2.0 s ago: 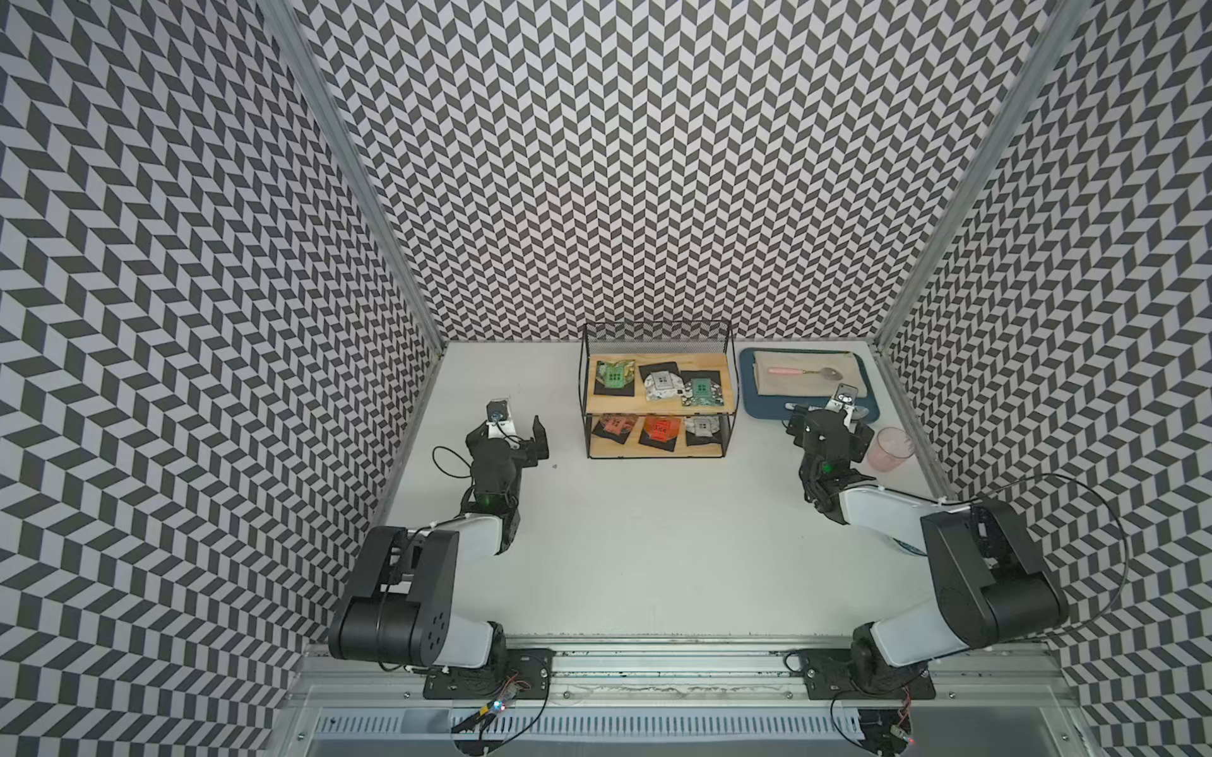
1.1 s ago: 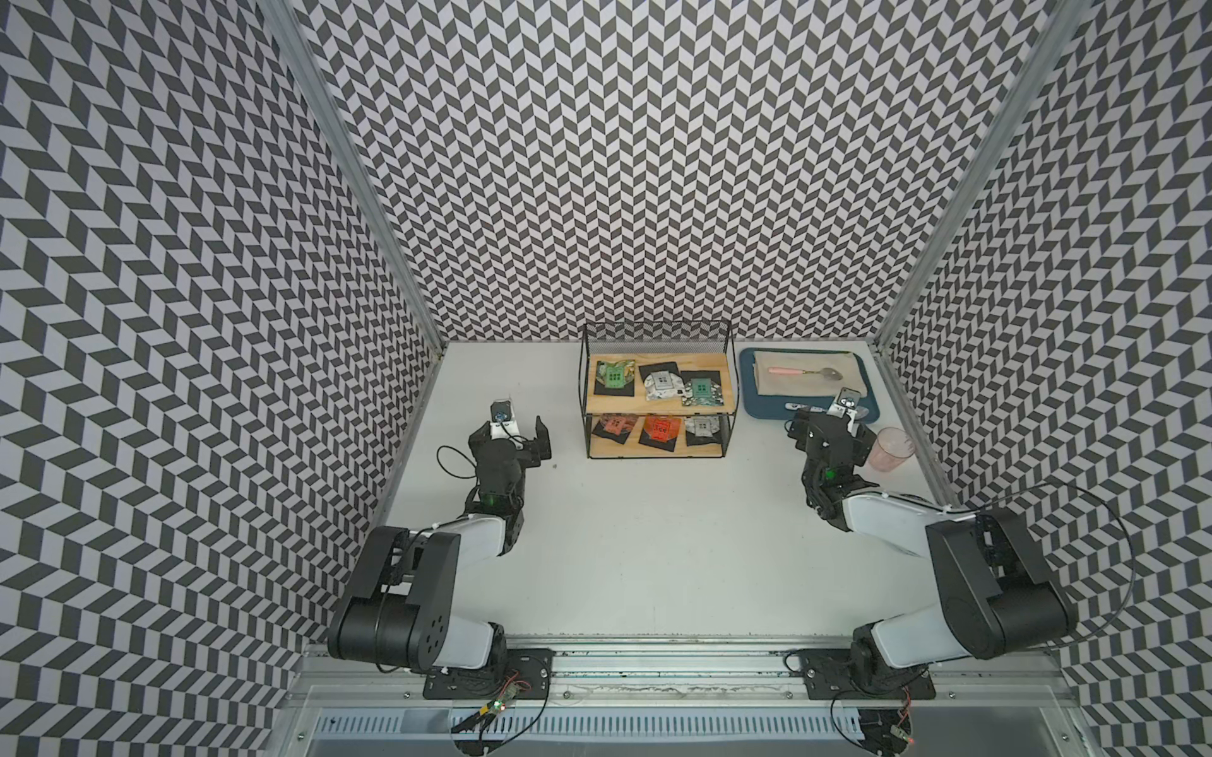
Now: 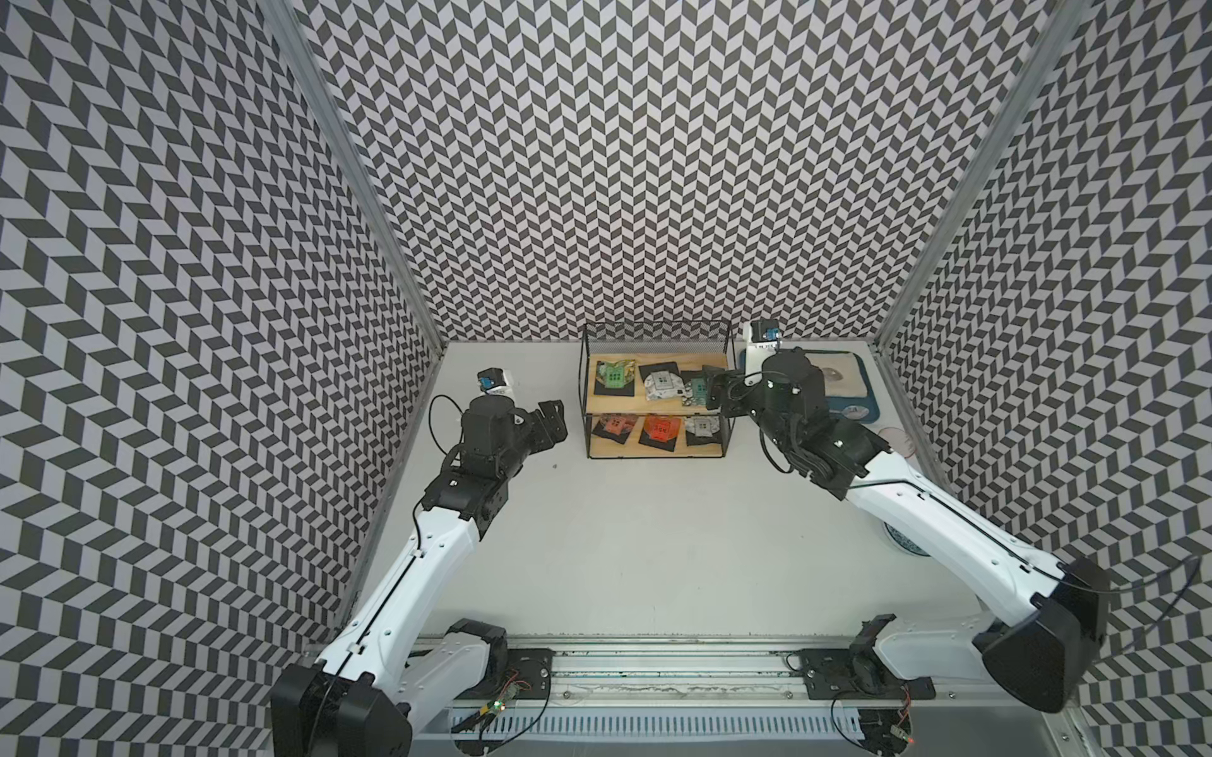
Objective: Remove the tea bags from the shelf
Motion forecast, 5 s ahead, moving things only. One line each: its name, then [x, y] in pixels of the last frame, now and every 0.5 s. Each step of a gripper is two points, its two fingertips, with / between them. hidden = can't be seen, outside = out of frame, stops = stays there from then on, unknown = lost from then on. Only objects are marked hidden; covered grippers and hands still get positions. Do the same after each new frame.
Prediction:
white and black tea bag: [661, 380] [661, 380] [661, 380] [661, 380] [661, 380] [661, 381] [661, 382] [661, 382] [667, 382] hidden [788, 458]
robot's left gripper: [521, 417]/[560, 404] [532, 377]/[571, 366] [553, 370]/[586, 363] [569, 377]/[592, 374] [572, 381]/[591, 379] stops
robot's right gripper: [704, 368]/[751, 363] [664, 368]/[706, 364] [647, 358]/[689, 354] [656, 358]/[694, 354] [671, 381]/[709, 377] [671, 393]/[713, 388] [644, 369]/[686, 362] [648, 381]/[676, 375] [651, 378]/[670, 374] [743, 389]/[766, 389] [785, 445]/[806, 451]

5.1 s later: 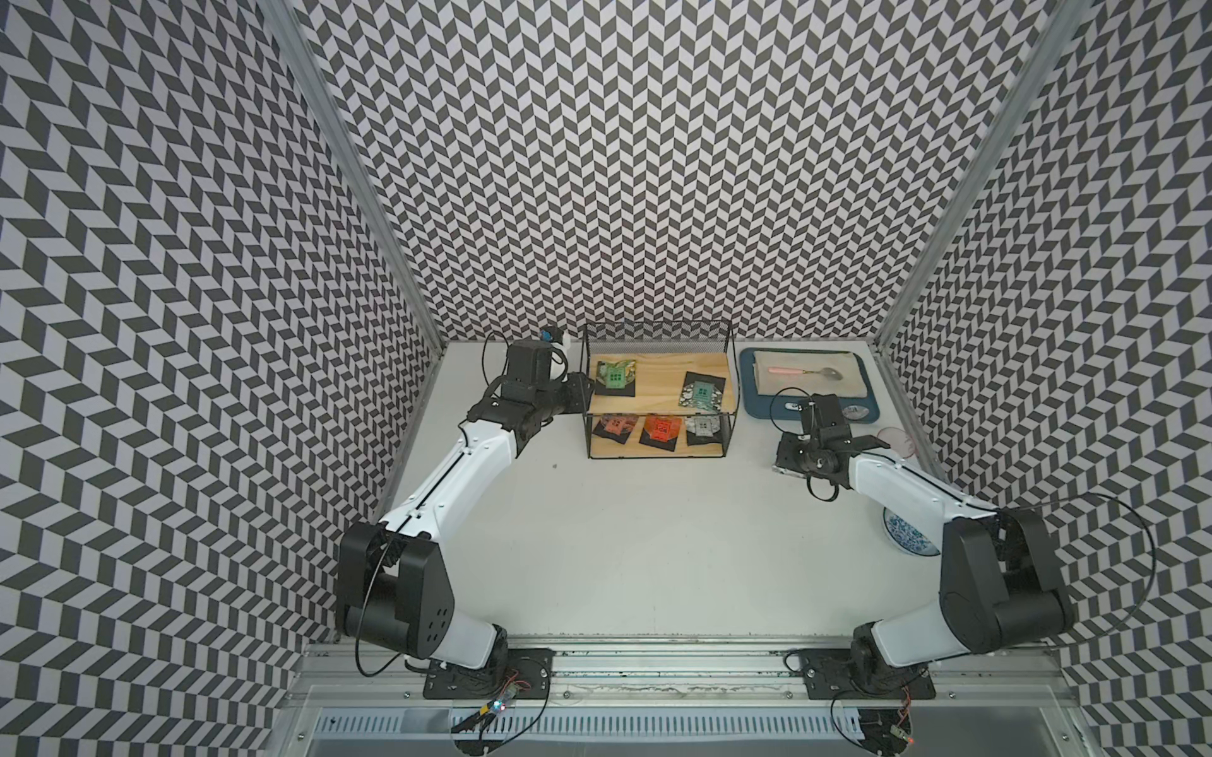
robot's right gripper: [780, 451]/[801, 457] [769, 462]/[793, 469] [764, 460]/[802, 471] [740, 384]/[783, 388] [666, 388]/[715, 386] [670, 382]/[718, 387] [676, 387]/[718, 393] [684, 389]/[711, 393] [684, 387]/[697, 388] [682, 382]/[694, 382] [692, 372]/[710, 373]

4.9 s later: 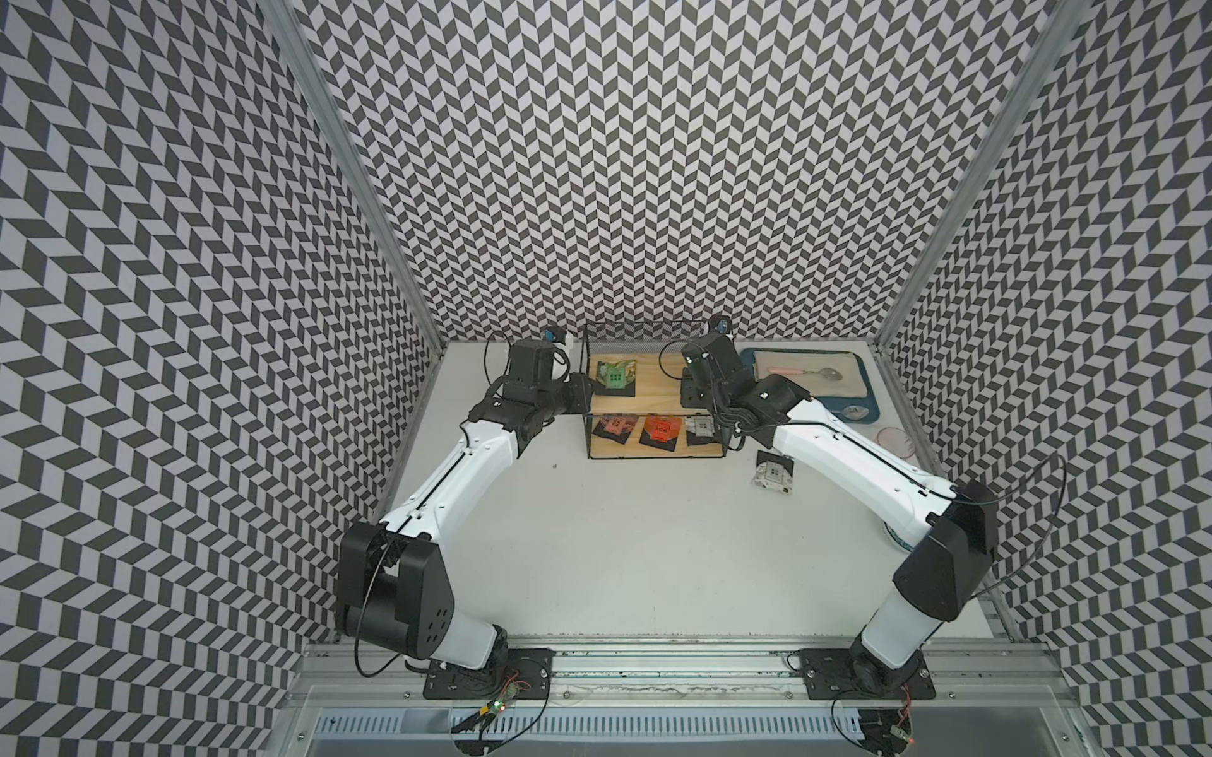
green and black tea bag: [615, 377] [615, 377] [615, 377] [615, 377] [615, 377] [620, 377] [640, 379] [661, 380] [763, 416] [795, 444] [790, 462]
robot's right gripper: [693, 374]/[711, 375] [645, 363]/[678, 362] [630, 364]/[655, 366] [625, 366]/[645, 369] [623, 365]/[637, 368] [626, 364]/[634, 366] [632, 365]/[633, 365] [675, 357]/[676, 357] [814, 381]/[815, 381] [815, 445]/[816, 446] [803, 447]/[815, 456]

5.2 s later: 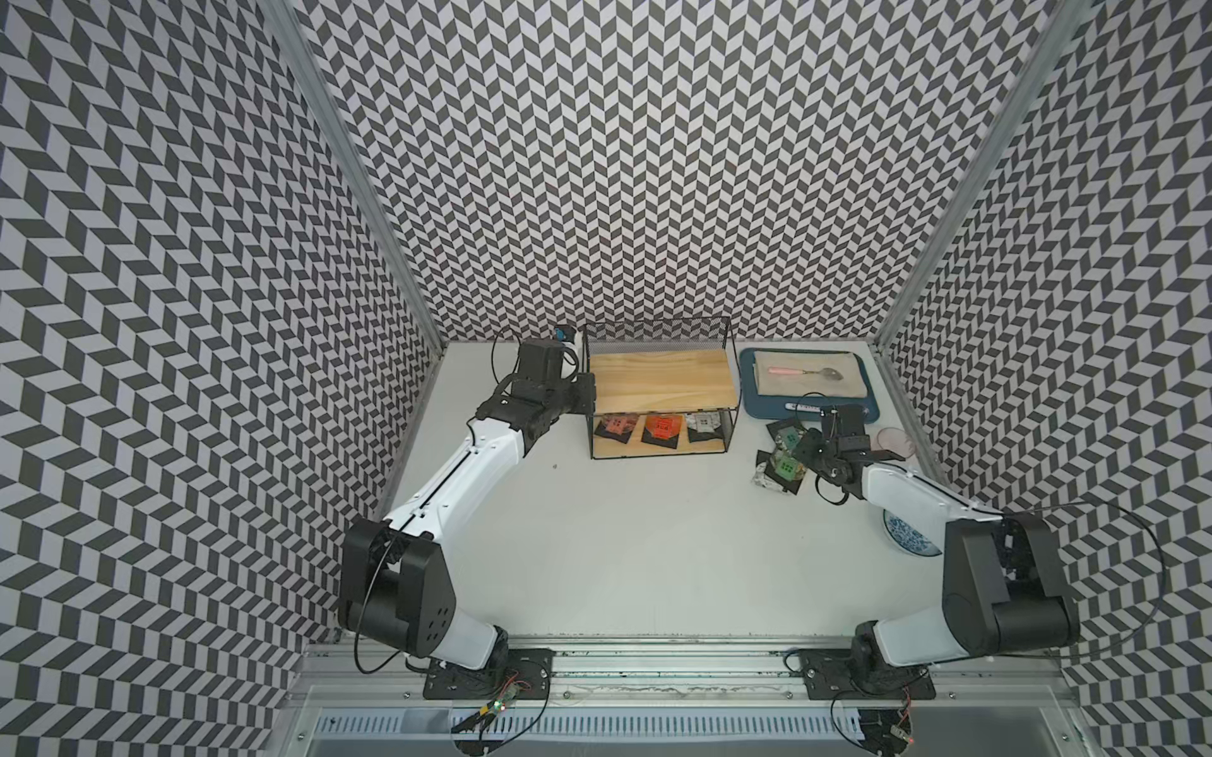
robot's right gripper: [800, 444]/[819, 457] [717, 459]/[750, 463] [666, 468]/[705, 464] [642, 451]/[684, 447] [637, 445]/[679, 441] [641, 441]/[674, 437] [658, 442]/[664, 442] [662, 434]/[663, 434] [674, 419]/[686, 434] stops

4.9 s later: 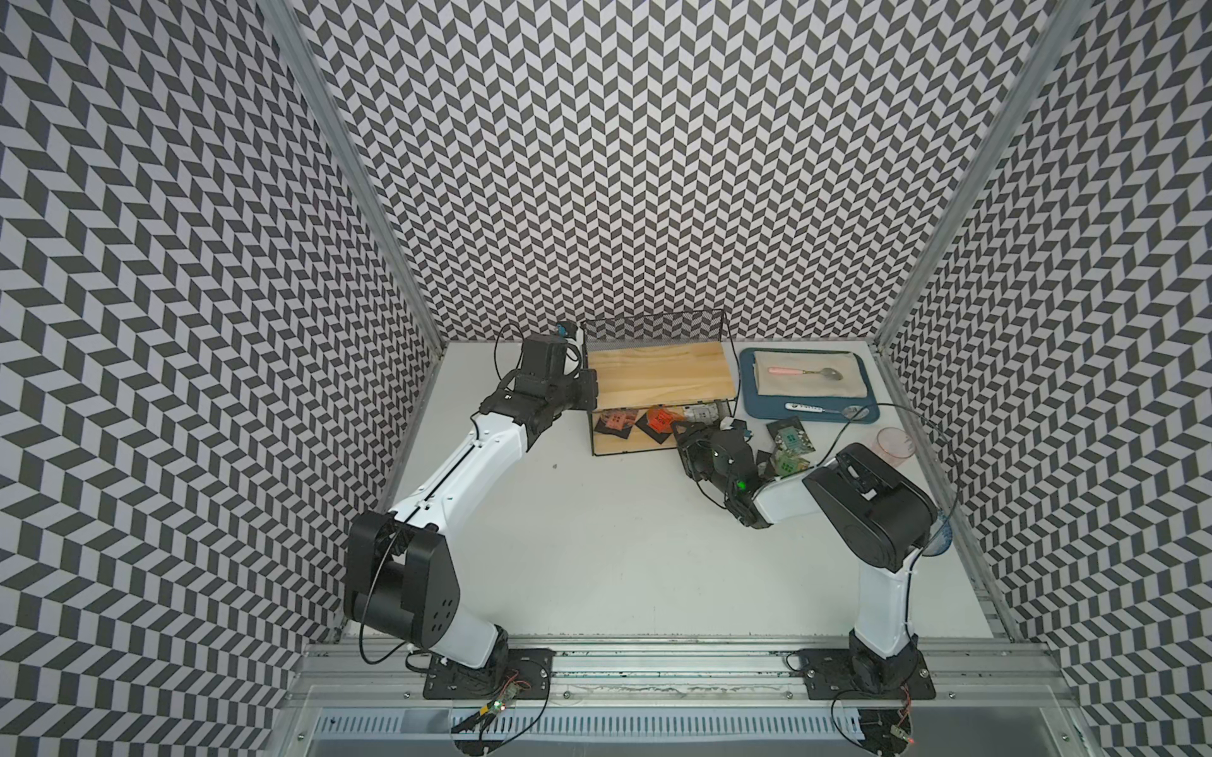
robot's left gripper: [593, 381]/[594, 381] [597, 381]/[599, 381] [596, 381]/[598, 381] [595, 379]/[597, 379] [596, 380]/[598, 380] [596, 379]/[598, 379] [596, 378]/[598, 378] [595, 378]/[597, 378] [588, 375]/[590, 375] [566, 367]/[594, 368] [559, 386]/[581, 385]
robot's right gripper: [674, 422]/[679, 442] [665, 413]/[670, 433] [662, 417]/[672, 433] [650, 417]/[685, 422] [652, 421]/[689, 422] [657, 435]/[695, 438] [645, 425]/[682, 431] [658, 442]/[694, 448] [673, 425]/[711, 431] [753, 372]/[794, 389] [730, 357]/[762, 367]

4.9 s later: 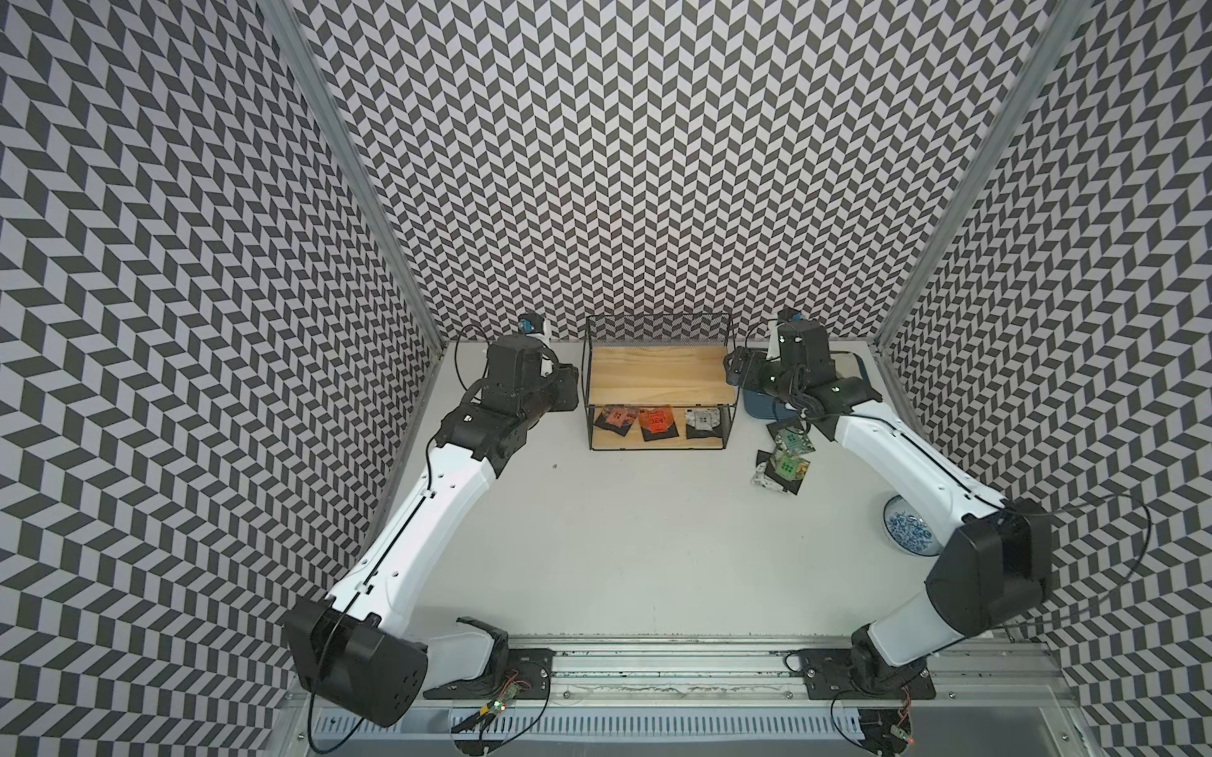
robot's left gripper: [554, 374]/[578, 372] [617, 454]/[629, 453] [631, 474]/[639, 473] [631, 465]/[645, 454] [641, 446]/[664, 434] [631, 446]/[659, 437] [636, 436]/[666, 429] [640, 427]/[668, 421] [641, 430]/[654, 428] [639, 440]/[640, 440] [627, 442]/[639, 432]
robot's right gripper: [728, 359]/[764, 369] [733, 359]/[750, 364] [726, 366]/[728, 367] stops

